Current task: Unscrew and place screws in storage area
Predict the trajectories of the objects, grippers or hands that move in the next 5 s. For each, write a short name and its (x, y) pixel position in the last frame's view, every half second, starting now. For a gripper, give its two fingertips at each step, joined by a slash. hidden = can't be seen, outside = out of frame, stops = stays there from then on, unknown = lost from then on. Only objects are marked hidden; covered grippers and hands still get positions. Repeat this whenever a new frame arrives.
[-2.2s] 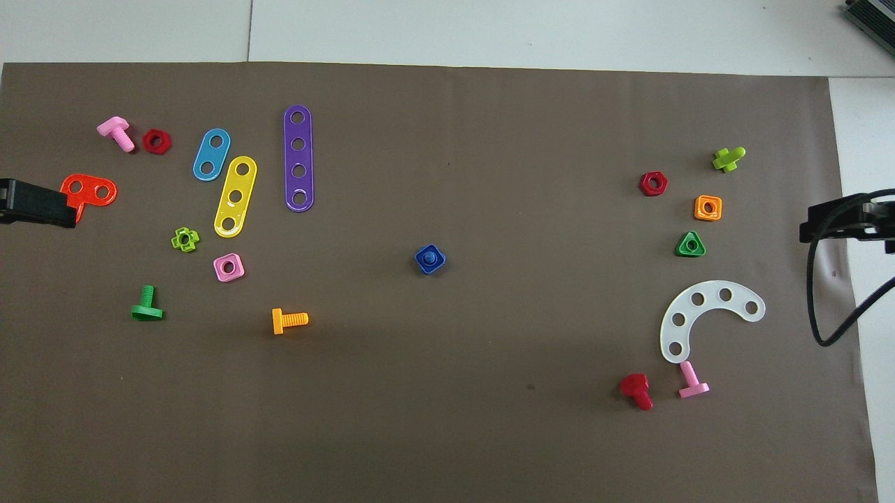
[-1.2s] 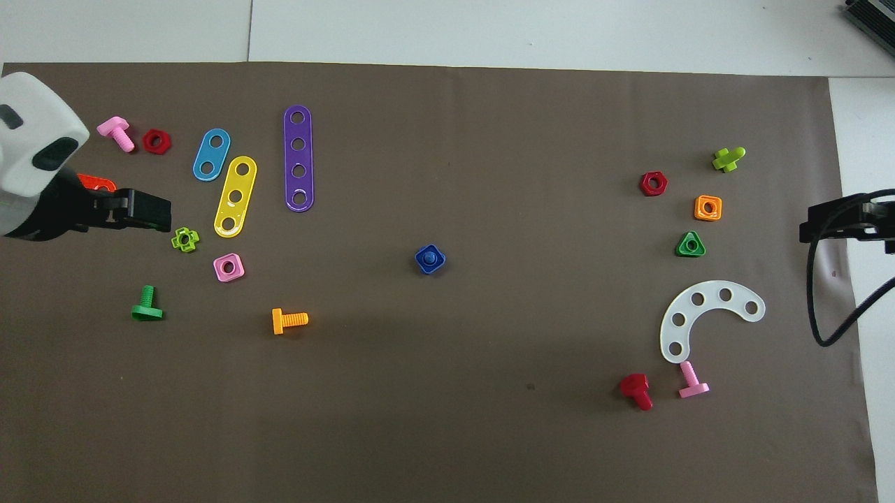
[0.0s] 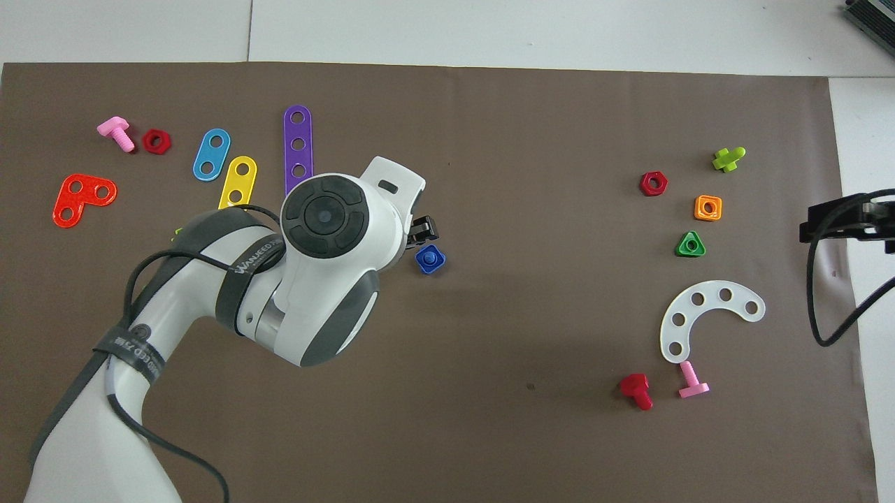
blue square nut: (429, 258) (429, 258) hidden hidden hidden hidden hidden hidden (277, 237) (275, 248) (274, 253)
robot's left gripper: (414, 234)/(362, 251) (437, 232)/(393, 249) (445, 243)/(405, 259) (446, 254)/(411, 268) (439, 252)/(416, 261) (437, 243)/(413, 252) (395, 226)/(369, 235) (316, 227)/(291, 227) (285, 247)/(256, 242) (281, 240)/(228, 230) (191, 211)/(126, 204)
robot's right gripper: (887, 243)/(807, 233) (887, 243)/(807, 233) (887, 243)/(807, 233) (887, 243)/(807, 233) (887, 243)/(807, 233) (887, 243)/(807, 233) (887, 243)/(807, 233) (883, 249)/(804, 240) (875, 243)/(795, 235) (839, 226)/(761, 224) (636, 226)/(571, 223)

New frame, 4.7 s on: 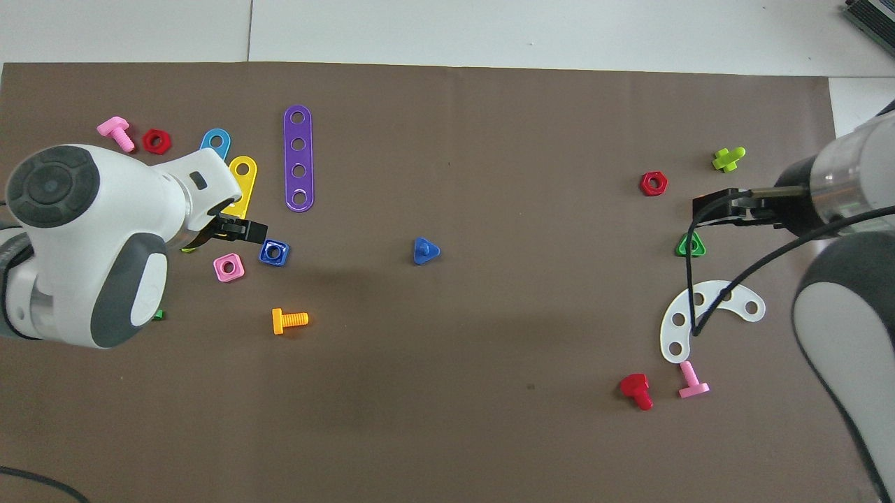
blue triangular-head screw: (425, 251) (425, 251) hidden hidden hidden hidden hidden hidden (520, 190) (601, 183) (634, 226)
robot's left gripper: (251, 230)/(194, 220) (141, 208)/(72, 205) (81, 223)/outside (69, 223)/outside (75, 231)/outside stops
robot's right gripper: (772, 219)/(699, 218) (542, 235)/(483, 229) (467, 246)/(416, 240) (456, 239)/(415, 235) (445, 242)/(413, 239) (439, 241)/(408, 239) (431, 244)/(412, 243) (428, 240)/(418, 239) (503, 189)/(491, 187) (618, 165)/(607, 165) (639, 218)/(629, 218)

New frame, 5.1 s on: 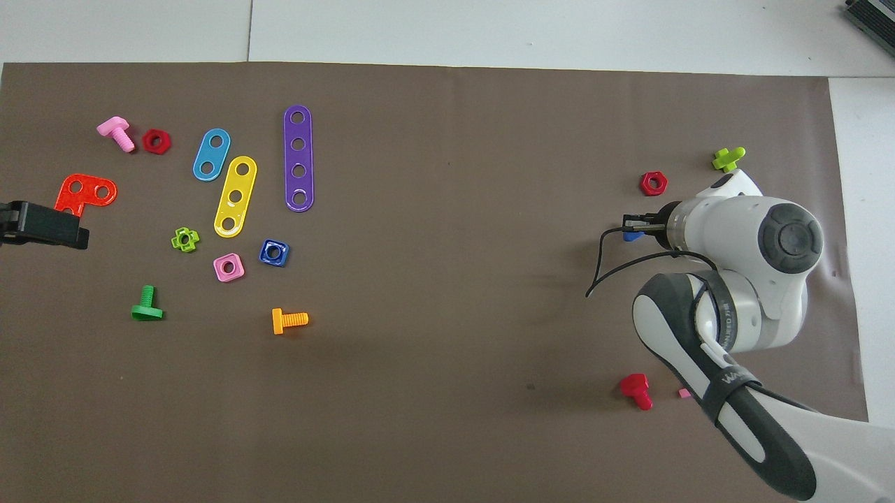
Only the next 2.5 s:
robot's right gripper: (643, 220)/(633, 220) (646, 226)/(637, 226) (658, 230)/(634, 229) (707, 197)/(653, 193) (830, 204)/(761, 194) (876, 237)/(799, 226)

